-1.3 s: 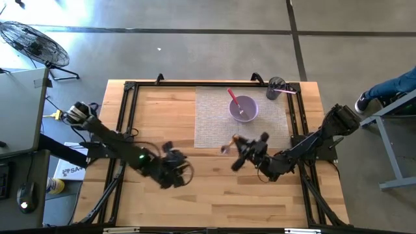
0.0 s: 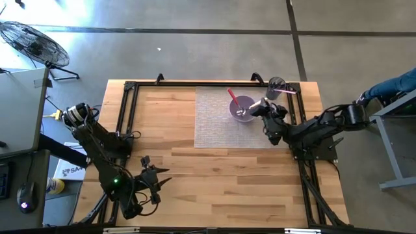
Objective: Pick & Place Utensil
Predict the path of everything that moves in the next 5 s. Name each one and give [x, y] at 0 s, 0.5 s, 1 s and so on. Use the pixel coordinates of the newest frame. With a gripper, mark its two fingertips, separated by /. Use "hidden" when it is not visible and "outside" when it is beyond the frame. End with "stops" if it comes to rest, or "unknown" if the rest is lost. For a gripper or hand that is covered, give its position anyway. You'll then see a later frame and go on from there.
robot's left gripper: [170, 170]/[172, 177] [170, 171]/[172, 178] [170, 171]/[172, 178] [170, 172]/[172, 179] [170, 171]/[173, 178] [173, 166]/[175, 172] [176, 159]/[180, 166] [176, 159]/[179, 166] [174, 156]/[177, 162] [178, 159]/[182, 165] [191, 168]/[194, 176]
robot's right gripper: [262, 99]/[263, 99] [258, 98]/[260, 99] [254, 101]/[258, 102] [254, 102]/[260, 103] [258, 105]/[264, 105] [261, 106]/[266, 105] [262, 109]/[267, 108] [264, 112]/[268, 110] [265, 116]/[269, 114] [255, 135]/[256, 132] [255, 145]/[254, 142]

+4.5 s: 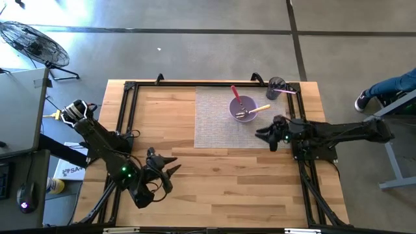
robot's left gripper: [177, 158]/[181, 164] [190, 169]/[193, 176] [202, 161]/[204, 168] [199, 148]/[202, 155] [184, 135]/[186, 140] [177, 135]/[177, 141] [167, 124]/[167, 131] [164, 128]/[165, 135] [166, 137]/[165, 143] stops
robot's right gripper: [255, 134]/[256, 131] [255, 144]/[254, 141] [254, 141]/[254, 141] [258, 139]/[258, 139] [259, 136]/[259, 136] [258, 129]/[258, 129] stops

